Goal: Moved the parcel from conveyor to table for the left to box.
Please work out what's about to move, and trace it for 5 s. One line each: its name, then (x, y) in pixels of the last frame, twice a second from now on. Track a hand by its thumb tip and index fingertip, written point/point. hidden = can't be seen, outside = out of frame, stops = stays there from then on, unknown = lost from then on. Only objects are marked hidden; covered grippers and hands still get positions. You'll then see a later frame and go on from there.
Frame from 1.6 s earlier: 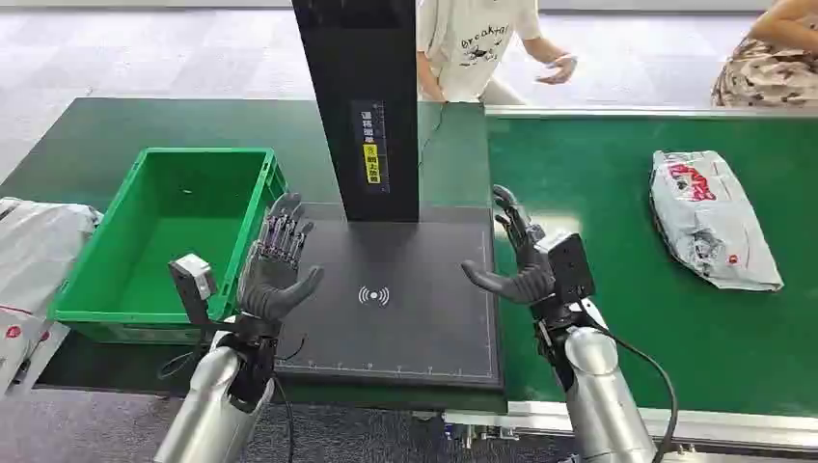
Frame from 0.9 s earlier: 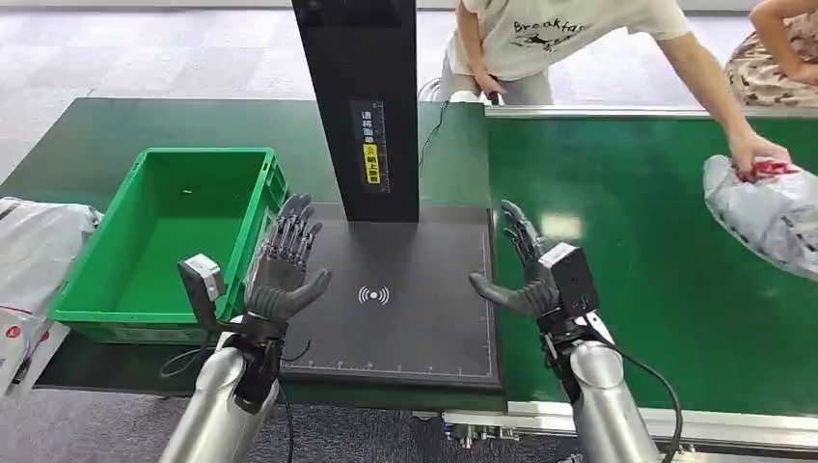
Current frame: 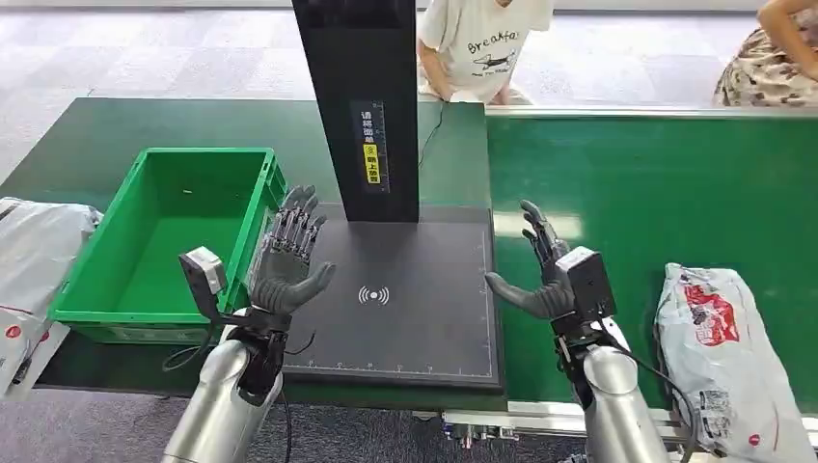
white parcel with red print: (725, 362) (719, 362) (714, 362) (708, 362) (700, 362) (694, 361) (688, 360) (682, 359) (674, 359) (664, 357) (655, 355)
left robot hand: (331, 266)/(312, 187) (328, 264)/(309, 186) (326, 261)/(306, 185) (323, 260)/(304, 184) (323, 260)/(303, 184) (325, 261)/(304, 185) (326, 263)/(306, 185) (328, 264)/(307, 186) (323, 263)/(302, 186) (315, 263)/(293, 187) (313, 267)/(289, 192)
right robot hand: (488, 275)/(524, 202) (496, 272)/(535, 199) (504, 269)/(547, 196) (514, 267)/(561, 193) (533, 263)/(587, 191) (533, 265)/(587, 192) (539, 265)/(595, 192) (561, 262)/(627, 192) (579, 251)/(650, 181) (587, 262)/(656, 198) (621, 329)/(686, 282)

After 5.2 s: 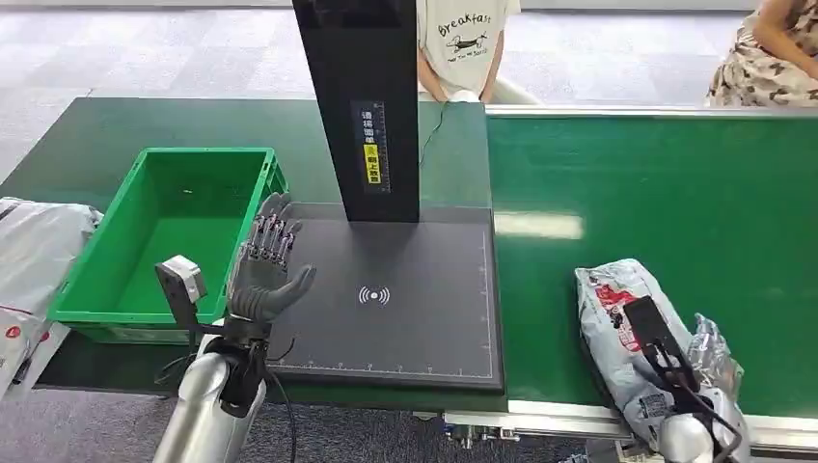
white parcel with red print: (651, 354) (642, 345) (644, 269) (603, 220) (432, 277) (412, 300) (400, 302) (404, 299) (407, 295) (411, 290) (398, 250)
left robot hand: (312, 269)/(288, 194) (316, 271)/(293, 196) (306, 271)/(277, 197) (297, 267)/(259, 193) (294, 245)/(241, 170) (307, 236)/(258, 159) (316, 240)/(269, 163) (331, 257)/(294, 187) (353, 278)/(332, 219) (376, 299)/(371, 252) (363, 274)/(359, 240)
right robot hand: (635, 356)/(698, 316) (621, 366)/(665, 335) (629, 299)/(684, 269) (601, 254)/(651, 220) (460, 292)/(450, 243) (441, 307)/(425, 263) (433, 312)/(413, 246) (458, 301)/(462, 219) (501, 286)/(547, 197) (545, 270)/(632, 175) (587, 272)/(700, 181)

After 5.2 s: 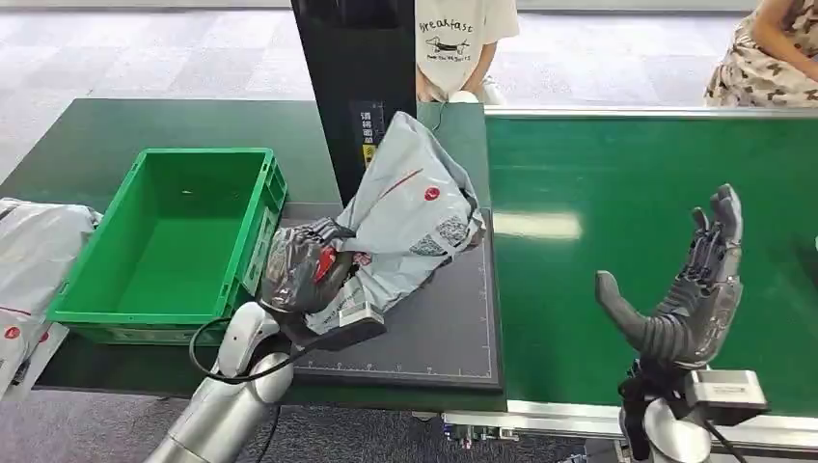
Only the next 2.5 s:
white parcel with red print: (391, 230) (309, 235) (226, 240) (174, 245) stops
left robot hand: (354, 260)/(349, 231) (288, 236)/(261, 205) (222, 212)/(173, 178) (180, 195)/(112, 147) (246, 238)/(195, 174) (313, 285)/(300, 212)
right robot hand: (603, 274)/(726, 187) (590, 268)/(708, 177) (578, 263)/(691, 168) (559, 264)/(658, 170) (505, 282)/(556, 199) (470, 295)/(496, 219)

